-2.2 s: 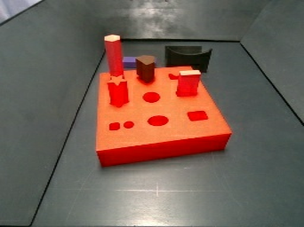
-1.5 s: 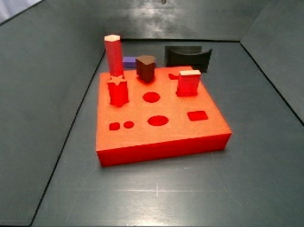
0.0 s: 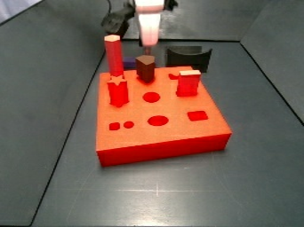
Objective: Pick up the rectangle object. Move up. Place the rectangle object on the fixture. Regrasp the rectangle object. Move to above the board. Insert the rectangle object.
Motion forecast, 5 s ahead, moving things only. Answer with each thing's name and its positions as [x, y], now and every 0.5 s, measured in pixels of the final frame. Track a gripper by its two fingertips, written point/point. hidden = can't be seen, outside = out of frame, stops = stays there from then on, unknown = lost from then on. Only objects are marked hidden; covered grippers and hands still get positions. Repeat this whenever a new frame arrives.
purple rectangular block: [139, 62] [139, 62] [139, 62] [139, 62] [140, 62] [140, 59] [140, 50] [140, 33] [140, 12] [144, 1] [154, 0]
gripper: [148, 60]/[143, 47] [147, 64]/[146, 51] [146, 71]/[150, 58] [144, 69]/[145, 61] [145, 67]/[146, 61] [146, 65]/[147, 60] [146, 56]/[147, 50] [147, 40]/[148, 35] [147, 19]/[147, 14] [153, 4]/[152, 0] [171, 0]/outside

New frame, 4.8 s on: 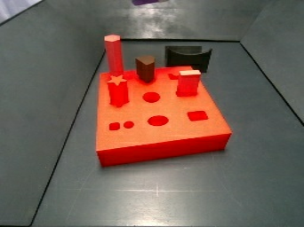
purple rectangular block: [149, 0] [162, 0] [177, 0] [188, 0] [189, 0] [189, 12] [188, 27] [188, 46] [188, 49] [188, 51] [188, 53]
gripper: [164, 1]/outside outside outside [199, 3]/[185, 4] [198, 2]/[184, 3] [197, 7]/[183, 7] [193, 34]/[180, 33] [192, 54]/[180, 54] [199, 57]/[176, 56] [204, 43]/[177, 42] [209, 22]/[179, 22]

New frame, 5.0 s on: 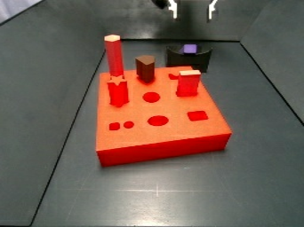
gripper: [209, 22]/[179, 22] [216, 2]/outside [218, 2]/outside [216, 2]/outside outside outside outside [207, 8]/[175, 5] [202, 30]/[173, 30] [200, 47]/[173, 47] [191, 52]/[179, 52]

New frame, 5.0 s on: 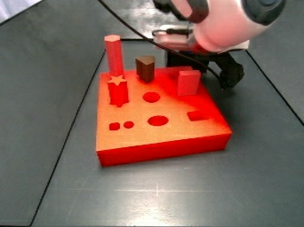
purple rectangular block: hidden [182, 23] [179, 10] [175, 0] hidden hidden hidden hidden [185, 5] [205, 31] [213, 74]
gripper: [191, 52]/[179, 52] [188, 35]/[175, 34] [188, 9]/[173, 7] outside outside outside outside outside outside [218, 28]/[195, 30] [227, 72]/[204, 75]

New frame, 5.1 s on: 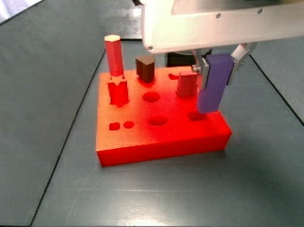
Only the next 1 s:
purple rectangular block: [215, 83] [205, 91] [204, 93]
gripper: [226, 81]/[203, 84] [216, 91]/[194, 94] [214, 92]/[193, 96]

